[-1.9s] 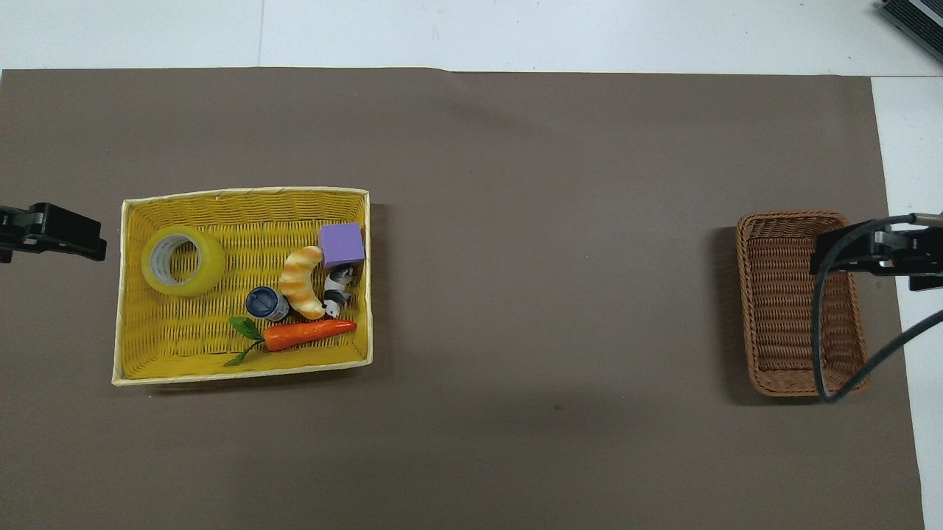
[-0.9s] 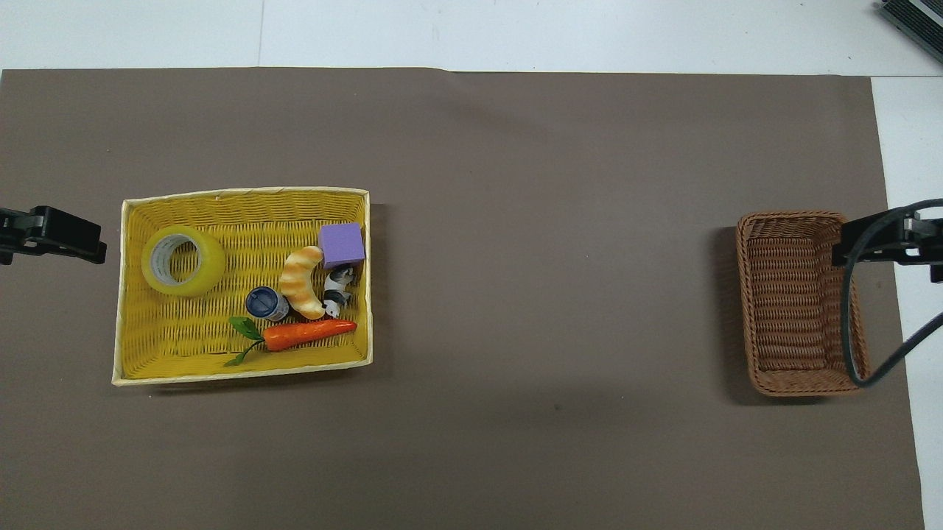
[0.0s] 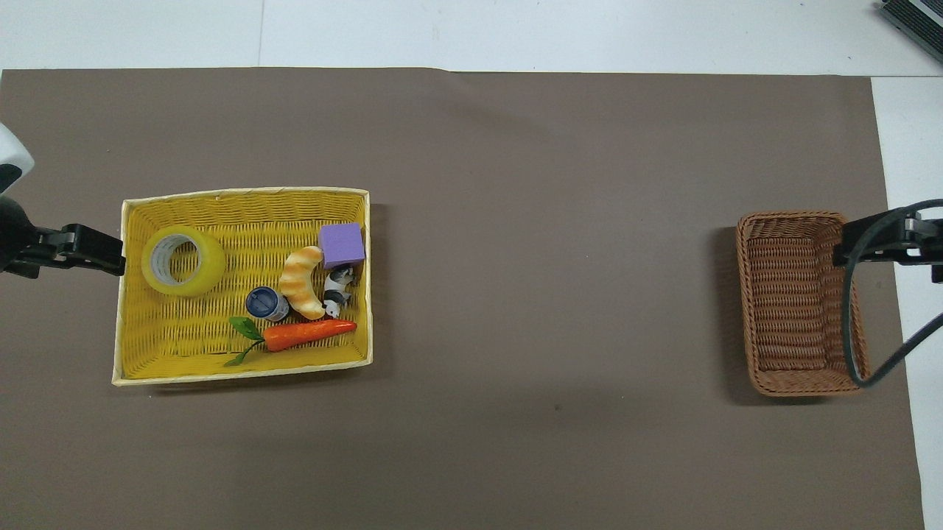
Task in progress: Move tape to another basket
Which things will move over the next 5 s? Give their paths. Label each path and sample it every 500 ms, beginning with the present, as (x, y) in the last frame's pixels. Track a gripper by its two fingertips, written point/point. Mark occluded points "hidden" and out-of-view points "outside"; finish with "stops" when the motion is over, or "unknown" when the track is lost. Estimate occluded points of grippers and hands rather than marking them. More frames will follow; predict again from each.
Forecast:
yellow tape roll: (183, 261) (183, 261) (183, 261) (183, 261) (183, 261) (183, 261) (183, 261) (185, 264) (179, 251) (175, 225) (193, 215)
robot's left gripper: (116, 266)/(33, 269) (124, 258)/(46, 262) (137, 258)/(73, 277) (173, 262)/(121, 286) (174, 265)/(132, 287) (175, 271)/(144, 289) (168, 277)/(149, 288) (164, 278)/(152, 285) (149, 249)/(137, 256) (151, 223)/(137, 230) (211, 235)/(195, 239)

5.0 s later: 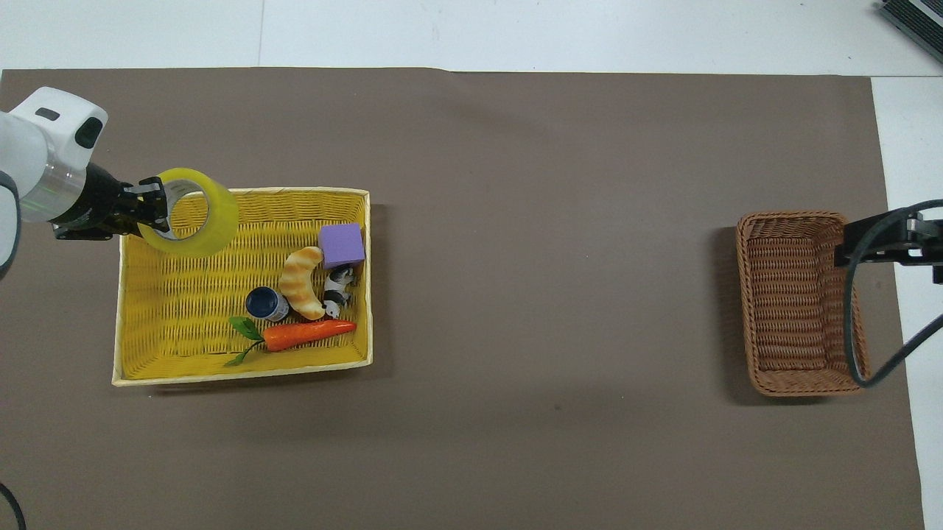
yellow tape roll: (189, 213) (324, 261) (399, 312) (504, 329) (545, 328) (589, 338) (621, 344) (630, 340) (641, 345) (642, 345) (641, 333)
robot's left gripper: (207, 233)/(191, 238) (308, 271)/(292, 273) (388, 321)/(370, 323) (471, 329)/(453, 331) (516, 332)/(499, 334) (556, 343)/(539, 345) (590, 348)/(573, 350) (599, 343)/(582, 346) (613, 351)/(596, 354) (609, 345)/(592, 348) (624, 333)/(585, 341)
robot's right gripper: (932, 274)/(840, 259) (890, 282)/(805, 267) (804, 285)/(730, 273) (708, 320)/(642, 302) (677, 333)/(619, 304) (665, 341)/(611, 308) (665, 343)/(612, 309) (673, 340)/(625, 307) (689, 352)/(641, 319) (682, 354)/(647, 333) (676, 356)/(649, 339)

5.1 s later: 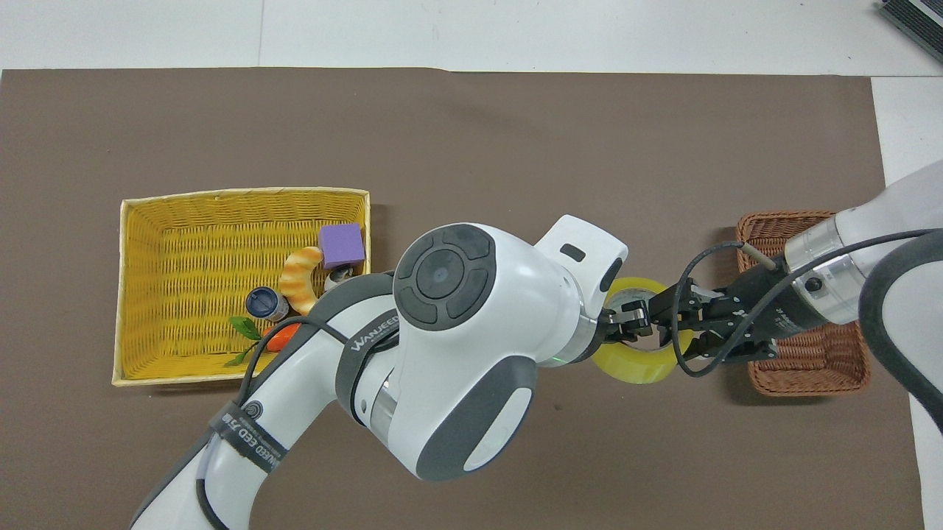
yellow tape roll: (641, 331) (644, 328) (642, 328) (766, 302) (820, 290) (809, 292) (801, 297) stops
robot's left gripper: (627, 332)/(583, 341) (609, 305)/(535, 326) (500, 238)/(436, 273) (378, 200)/(319, 233) (232, 198)/(164, 214) (189, 199)/(116, 207) (188, 201)/(115, 208) (130, 208)/(51, 212) (101, 226)/(15, 232) (99, 227)/(17, 234) (81, 239)/outside
robot's right gripper: (674, 356)/(650, 341) (668, 355)/(652, 345) (696, 346)/(680, 336) (829, 315)/(812, 310) (842, 291)/(826, 288) (836, 301)/(822, 298) (823, 305)/(810, 303) (846, 303)/(803, 294) (869, 276)/(816, 268) (814, 282)/(750, 270) (769, 285)/(699, 269)

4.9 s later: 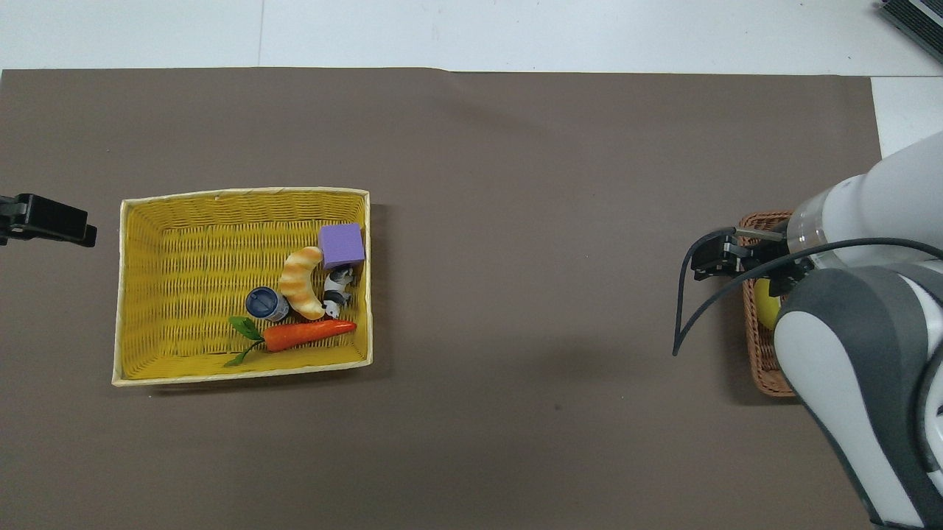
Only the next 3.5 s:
robot's right gripper: (770, 287)/(702, 272) (831, 284)/(749, 265) outside/(861, 280) (896, 316)/(805, 304) (914, 305)/(824, 293) outside/(855, 285) (939, 296)/(849, 286) (938, 295)/(847, 286)

